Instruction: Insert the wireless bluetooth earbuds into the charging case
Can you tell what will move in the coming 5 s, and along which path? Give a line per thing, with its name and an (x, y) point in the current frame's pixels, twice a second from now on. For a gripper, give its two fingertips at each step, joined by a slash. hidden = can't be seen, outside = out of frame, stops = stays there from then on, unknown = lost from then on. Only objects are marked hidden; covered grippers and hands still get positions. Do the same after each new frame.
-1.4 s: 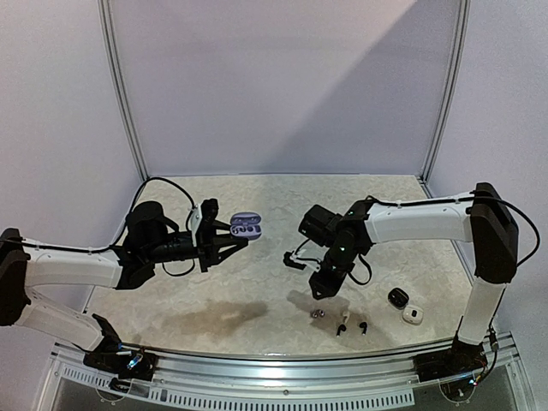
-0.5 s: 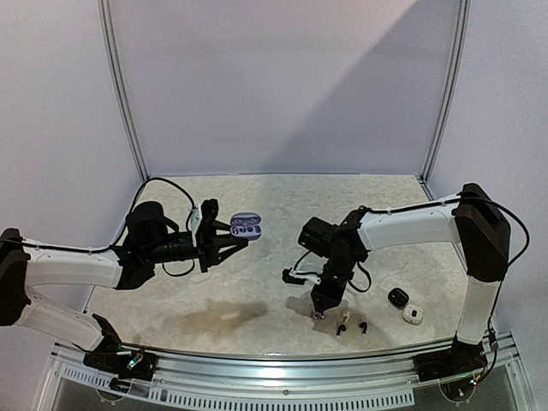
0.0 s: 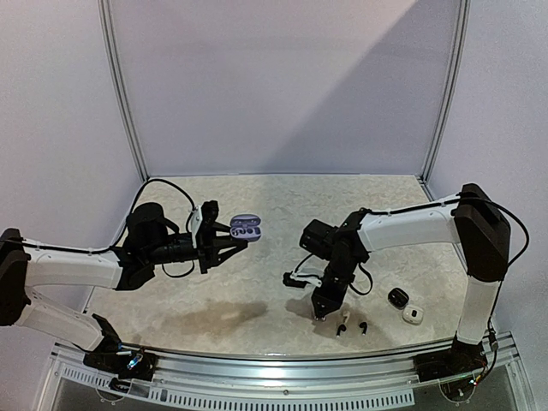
purple charging case: (246, 228) (246, 230) (247, 233) (247, 235) (247, 236) (247, 237) (247, 238) (247, 237) (247, 236) (245, 247) (246, 244)
shiny purple clip earbud: (319, 317) (302, 283) (285, 250) (268, 217) (254, 236) (254, 240) (253, 242) (254, 241) (254, 240) hidden hidden
robot's left gripper: (244, 234)/(246, 244) (244, 235)/(246, 244) (244, 235)/(247, 245) (246, 240)/(247, 252) stops
robot's right gripper: (318, 316)/(319, 312) (318, 317)/(318, 316) (308, 272)/(309, 271) (267, 216)/(267, 215) (252, 234)/(252, 233) (255, 238)/(255, 237) (256, 241)/(255, 237) (257, 241)/(257, 233) (249, 205)/(254, 189) (243, 236)/(250, 225) (300, 219)/(315, 211)

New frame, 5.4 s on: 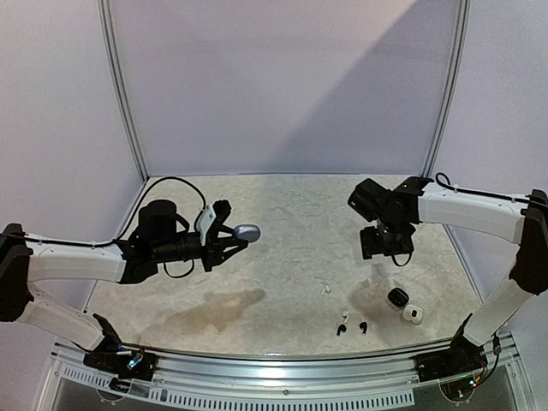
purple charging case: (247, 233) (273, 215) (276, 235) (262, 243) (257, 244) stops
black charging case: (398, 298) (398, 298) (398, 298) (398, 298) (398, 298) (398, 298) (384, 281) (306, 188) (248, 180) (251, 184) (254, 187)
robot's left gripper: (243, 236)/(246, 244) (268, 219)/(273, 224) (271, 240)/(277, 240) (252, 249)/(268, 244) (227, 251)/(254, 244) (214, 245)/(243, 241) (213, 235)/(241, 234) (234, 205)/(252, 221) (244, 174)/(254, 192) (241, 180)/(245, 186) (250, 192)/(252, 198)
robot's right gripper: (369, 252)/(397, 249) (394, 267)/(427, 274) (388, 272)/(420, 283) (386, 282)/(415, 294) (384, 287)/(411, 299) (391, 290)/(409, 299) (384, 283)/(401, 290) (294, 177)/(315, 177) (235, 172)/(258, 165) (227, 173)/(250, 166) (254, 177)/(284, 153)

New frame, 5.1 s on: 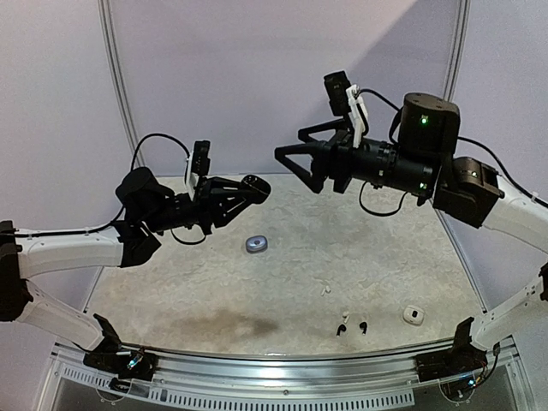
black charging case: (255, 188) (250, 186) (244, 185) (245, 189) (245, 194) (252, 198) (254, 210) (250, 221) (245, 225) stops
robot's left gripper: (255, 188)/(255, 194) (250, 186)/(249, 193) (245, 185)/(243, 193) (247, 190)/(245, 198) (250, 194)/(247, 203) (253, 185)/(249, 212) (249, 216)/(245, 248) (246, 221)/(242, 245) (245, 222)/(242, 238) stops
robot's right gripper: (273, 156)/(296, 136) (261, 195)/(271, 180) (251, 208)/(256, 197) (249, 202)/(254, 191) (250, 203)/(253, 196) (254, 208)/(258, 201) (264, 203)/(267, 194) (251, 227)/(254, 217) stops

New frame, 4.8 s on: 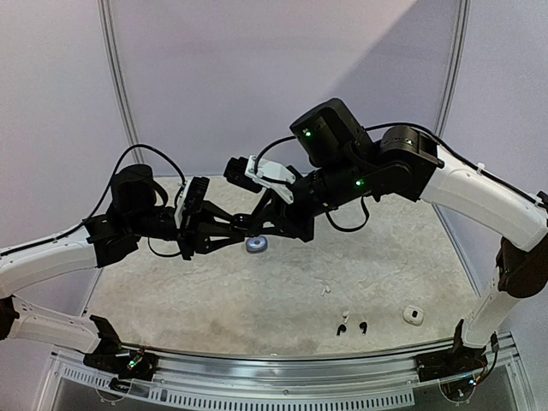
black earbud: (363, 327) (363, 327) (363, 327) (363, 327) (363, 327) (363, 327) (363, 327) (363, 327) (363, 327) (364, 327) (330, 281)
robot's right gripper: (249, 231)/(251, 221) (247, 231)/(253, 211) (247, 228)/(255, 205) (247, 212)/(257, 190) (251, 204)/(262, 184) (317, 185)/(338, 180) (357, 300)/(376, 299) (355, 316)/(370, 316) (358, 323)/(369, 322) stops

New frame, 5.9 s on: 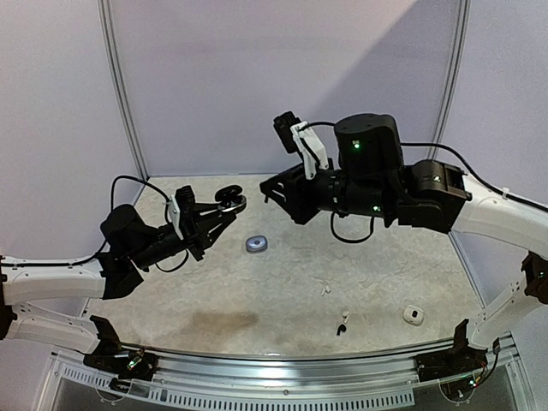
black earbud: (266, 194) (239, 192) (238, 195) (240, 197) (240, 197) (238, 197) stops
robot's right gripper: (262, 187)/(268, 184) (229, 182)/(233, 175) (234, 187)/(238, 181) (237, 191)/(241, 184) (238, 190)/(242, 184) (236, 193)/(240, 186) (234, 192)/(238, 185) stops

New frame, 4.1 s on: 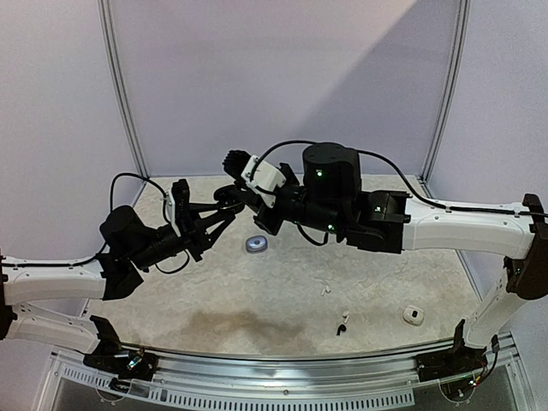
black charging case: (230, 200) (230, 200) (230, 200) (229, 200) (229, 199) (229, 198) (228, 196) (225, 195) (212, 193) (194, 191) (189, 191)
black earbud: (235, 197) (235, 197) (235, 197) (234, 196) (234, 195) (234, 195) (250, 221) (240, 244) (233, 249) (233, 249) hidden
robot's left gripper: (229, 207)/(234, 215) (230, 207)/(234, 215) (230, 208)/(234, 215) (230, 207)/(234, 215) (229, 206)/(233, 213) (229, 205)/(233, 213) (228, 203)/(232, 211) (226, 202)/(231, 208) (211, 200)/(217, 204) (188, 197)/(195, 199) (188, 198)/(194, 200)
robot's right gripper: (232, 191)/(236, 184) (232, 192)/(236, 184) (231, 192)/(236, 184) (230, 191)/(235, 183) (231, 190)/(236, 182) (231, 189)/(236, 181) (234, 187)/(238, 181) (238, 187)/(243, 181) (271, 156)/(284, 149) (229, 202)/(247, 194) (224, 241)/(237, 232)

